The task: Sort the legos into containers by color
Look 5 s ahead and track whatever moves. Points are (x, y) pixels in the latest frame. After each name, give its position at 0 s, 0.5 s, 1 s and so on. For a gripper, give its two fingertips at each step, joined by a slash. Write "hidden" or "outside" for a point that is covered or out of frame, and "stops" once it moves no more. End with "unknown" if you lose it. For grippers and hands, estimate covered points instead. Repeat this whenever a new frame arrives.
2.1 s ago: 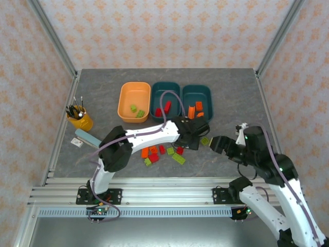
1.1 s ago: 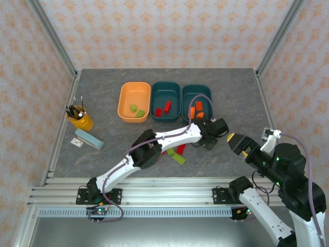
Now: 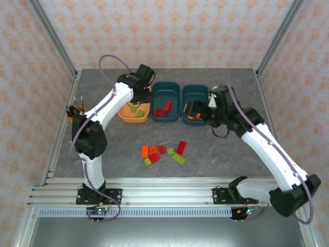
long red lego brick: (181, 148) (181, 148) (181, 148) (181, 148) (181, 148) (181, 148) (181, 148) (181, 148) (181, 148) (181, 148) (169, 110)
robot's left gripper: (140, 101)/(146, 100) (128, 110)/(133, 110) (126, 113)/(134, 113) (124, 105)/(136, 105) (123, 109)/(136, 105) (103, 145)/(116, 140) (111, 151)/(124, 147) (126, 146)/(137, 143) (129, 142)/(141, 138) (130, 141)/(142, 138) (138, 111)/(151, 106)
robot's right gripper: (187, 110)/(202, 117) (170, 110)/(185, 114) (169, 109)/(184, 114) (173, 110)/(189, 115) (177, 119)/(194, 121) (159, 155)/(173, 151) (165, 154)/(178, 152) (177, 143)/(191, 147) (178, 145)/(187, 149) (180, 146)/(185, 147) (168, 105)/(173, 107)

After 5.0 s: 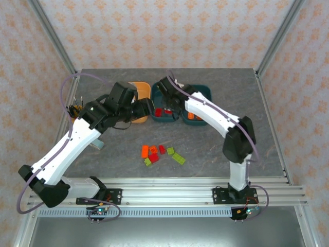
small green lego brick: (148, 162) (148, 162) (148, 162) hidden hidden hidden hidden hidden hidden (139, 104) (142, 106)
robot's left gripper: (138, 111)/(151, 107) (138, 108)/(151, 103) (137, 112)/(149, 107) (135, 151)/(148, 150) (144, 166)/(156, 164) (142, 164)/(151, 162) (144, 161)/(148, 160) (132, 122)/(136, 120) (130, 108)/(134, 107) (137, 103)/(141, 102) (136, 106)/(144, 105)
robot's right gripper: (168, 106)/(173, 107) (168, 108)/(173, 109) (165, 105)/(175, 108) (169, 115)/(180, 116) (186, 149)/(197, 148) (185, 150)/(196, 149) (184, 149)/(195, 149) (174, 122)/(186, 122) (160, 107)/(177, 111) (162, 105)/(179, 110) (164, 107)/(180, 112)

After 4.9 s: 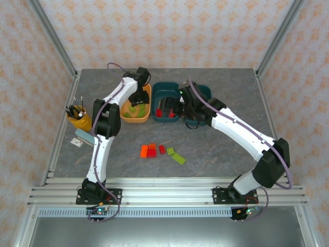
small red lego brick: (162, 149) (162, 149) (162, 149) (162, 149) hidden hidden (160, 151) (159, 150) hidden (165, 97) (164, 101)
robot's left gripper: (137, 106)/(144, 105) (129, 96)/(141, 92) (126, 127)/(140, 125) (124, 141)/(138, 138) (122, 144)/(135, 139) (121, 144)/(134, 139) (121, 144)/(134, 139) (121, 144)/(134, 139) (127, 132)/(140, 126) (133, 115)/(146, 110) (133, 116)/(146, 111)
robot's right gripper: (163, 106)/(179, 111) (166, 120)/(181, 122) (173, 138)/(188, 137) (178, 158)/(191, 154) (162, 153)/(172, 148) (159, 151)/(165, 148) (160, 149)/(163, 147) (161, 146)/(162, 145) (172, 112)/(172, 112) (168, 94)/(168, 94) (161, 99)/(165, 99)

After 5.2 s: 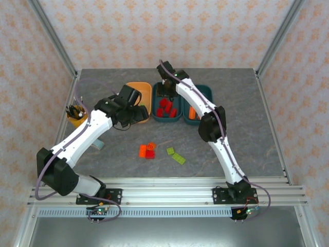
small green lego brick: (170, 151) (170, 151) (170, 151) (170, 151) (170, 151) hidden hidden (136, 101) stops
robot's left gripper: (131, 120)/(144, 115) (125, 130)/(139, 127) (141, 145)/(155, 144) (162, 150)/(176, 147) (167, 152)/(175, 150) (163, 140)/(169, 139) (136, 102)/(141, 100) (132, 101)/(136, 100) (129, 104)/(138, 102) (113, 106)/(125, 101) (106, 136)/(120, 130)
robot's right gripper: (160, 95)/(166, 95) (171, 85)/(179, 86) (183, 138)/(193, 137) (188, 149)/(203, 148) (192, 151)/(207, 150) (191, 150)/(207, 149) (169, 127)/(185, 127) (165, 123)/(182, 124) (165, 125)/(181, 126) (150, 136)/(165, 136) (146, 137)/(159, 143)

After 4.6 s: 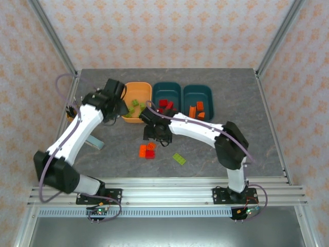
small orange lego brick: (151, 146) (151, 146) (151, 146) (151, 146) hidden hidden (193, 102) stops
robot's left gripper: (110, 116)/(123, 110) (105, 138)/(119, 132) (107, 140)/(120, 135) (109, 140)/(123, 135) (136, 124)/(149, 120) (154, 108)/(167, 104) (158, 115)/(171, 112) (164, 148)/(177, 142) (171, 163)/(181, 154) (175, 162)/(181, 157) (177, 160)/(182, 157)
robot's right gripper: (149, 137)/(164, 139) (146, 139)/(158, 146) (149, 144)/(156, 150) (153, 144)/(156, 147) (189, 103)/(193, 106) (191, 98)/(195, 100) (190, 97)/(200, 101) (196, 119)/(209, 122) (205, 141)/(217, 146) (205, 144)/(217, 150) (205, 145)/(217, 150)

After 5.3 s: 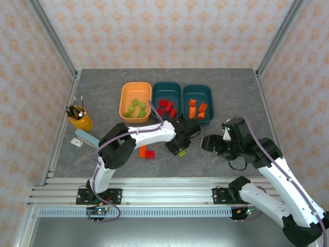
long green lego brick: (179, 151) (162, 125) (144, 98) (142, 94) (143, 96) stops
long orange lego brick: (142, 151) (142, 151) (142, 151) (142, 151) (142, 151) (142, 151) (142, 151) (142, 151) (142, 151) (157, 135) (181, 109)
robot's left gripper: (176, 152)/(182, 148) (147, 113)/(152, 109) (138, 95)/(142, 92) (138, 98)/(146, 93) (123, 89)/(135, 82) (100, 133)/(114, 124) (92, 150)/(107, 141) (94, 150)/(109, 142) (96, 153)/(111, 145) (101, 154)/(114, 146) (124, 131)/(137, 125)
robot's right gripper: (203, 145)/(215, 150) (184, 132)/(195, 137) (155, 93)/(168, 97) (154, 91)/(167, 95) (155, 109)/(168, 110) (139, 135)/(151, 135) (139, 145)/(150, 144) (139, 148)/(148, 148) (140, 149)/(147, 149) (143, 142)/(147, 142) (180, 100)/(184, 102)

